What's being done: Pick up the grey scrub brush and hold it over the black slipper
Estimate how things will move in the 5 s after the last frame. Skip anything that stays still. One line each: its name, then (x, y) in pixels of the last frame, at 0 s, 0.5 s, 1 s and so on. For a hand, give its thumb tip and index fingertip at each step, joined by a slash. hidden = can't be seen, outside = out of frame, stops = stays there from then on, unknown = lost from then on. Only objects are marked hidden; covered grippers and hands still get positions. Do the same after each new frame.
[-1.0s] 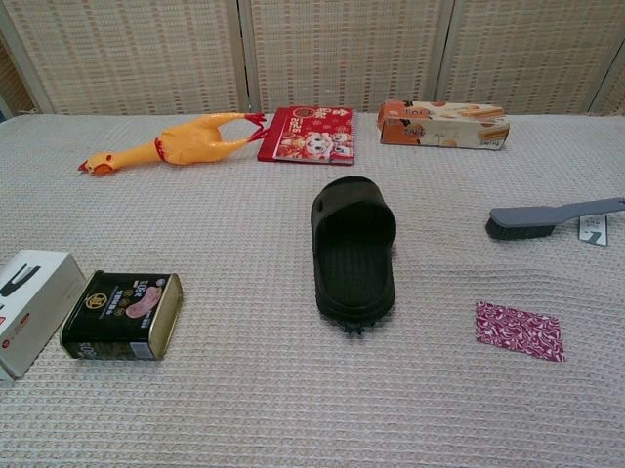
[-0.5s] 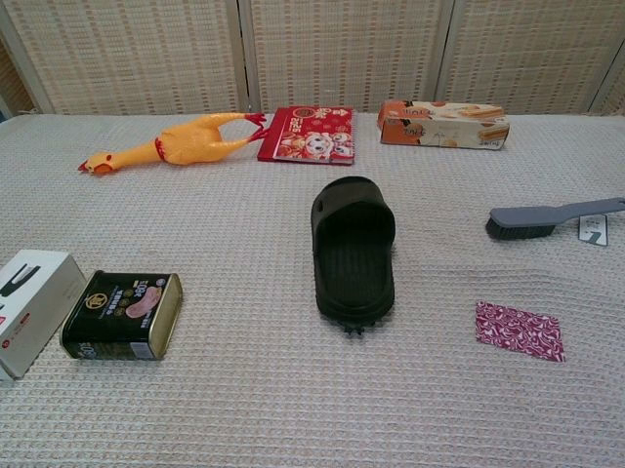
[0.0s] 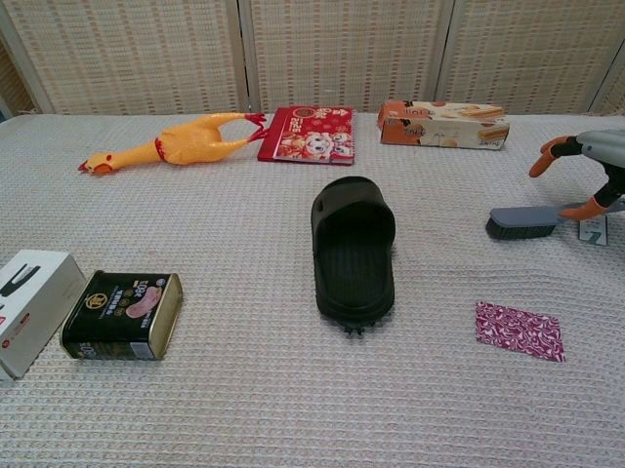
grey scrub brush: (551, 216) (551, 216) (549, 210) (550, 180) (529, 151) (430, 157) (393, 174) (434, 176) (405, 168) (438, 176) (425, 171)
right robot hand: (561, 214)/(532, 175) (552, 237)/(518, 200) (537, 225)/(527, 199) (542, 197)/(535, 172) (517, 168)/(515, 143) (409, 172)/(411, 147) (372, 190)/(373, 167) (404, 193)/(403, 168) (380, 187)/(373, 163) (409, 198)/(401, 174) (393, 194)/(386, 170)

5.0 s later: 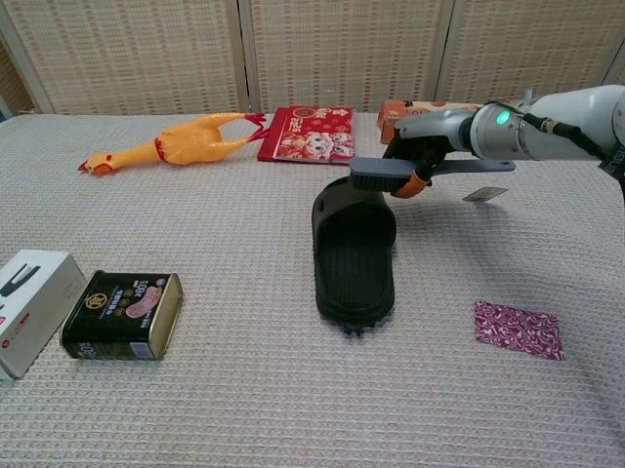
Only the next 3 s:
grey scrub brush: (425, 171) (452, 178) (547, 159) (585, 217) (612, 242) (615, 242) (609, 249)
right robot hand: (393, 194)/(386, 170) (421, 207)/(412, 180) (508, 189)/(514, 164) (545, 237)/(551, 214) (568, 264)/(572, 240) (612, 269)/(553, 192) outside

